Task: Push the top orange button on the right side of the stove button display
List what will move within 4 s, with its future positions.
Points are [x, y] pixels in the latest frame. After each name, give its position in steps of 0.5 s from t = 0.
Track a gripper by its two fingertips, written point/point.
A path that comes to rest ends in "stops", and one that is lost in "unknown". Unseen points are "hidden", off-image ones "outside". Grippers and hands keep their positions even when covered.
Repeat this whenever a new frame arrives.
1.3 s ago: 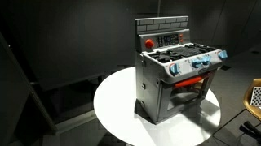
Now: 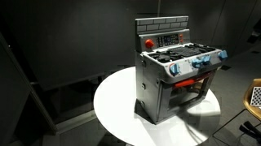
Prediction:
black robot gripper: [250, 42]/[259, 44] [229, 39]/[241, 40] [208, 36]/[222, 35] [195, 35]/[209, 34] [186, 36]/[201, 35] [184, 37]/[198, 35] [185, 37]/[199, 35] [194, 34]/[209, 32] [213, 30]/[229, 26]

